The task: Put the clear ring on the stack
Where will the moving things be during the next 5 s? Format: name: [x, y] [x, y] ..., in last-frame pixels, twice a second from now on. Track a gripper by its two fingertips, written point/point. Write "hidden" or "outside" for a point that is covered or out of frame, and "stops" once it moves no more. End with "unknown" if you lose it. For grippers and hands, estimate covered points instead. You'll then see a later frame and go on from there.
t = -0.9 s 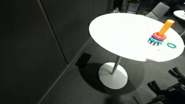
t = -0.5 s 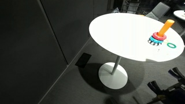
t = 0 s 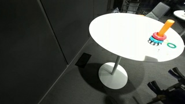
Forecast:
gripper: outside outside [184, 31]/[169, 33] [180, 38]/[166, 40] [179, 40]/[165, 43] [178, 40]/[165, 43] [176, 45]/[162, 47] [173, 48]/[160, 49] [173, 50]/[160, 51] [171, 52]/[159, 53] [169, 53]/[157, 54]

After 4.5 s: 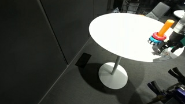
clear plastic ring: [164, 53] [164, 53] [163, 53] [164, 51] [167, 45] [171, 39] [174, 31] [176, 23] [177, 18] [176, 19] [174, 20]
gripper: [171, 52]/[159, 53] [169, 53]/[157, 54] [168, 53]/[156, 54] [169, 52]/[157, 52] [172, 47]/[160, 47] [176, 39]/[163, 40] [180, 32]/[167, 32] [183, 24]/[169, 24] [184, 19]/[170, 19] [182, 20]/[167, 20] [180, 22]/[166, 22]

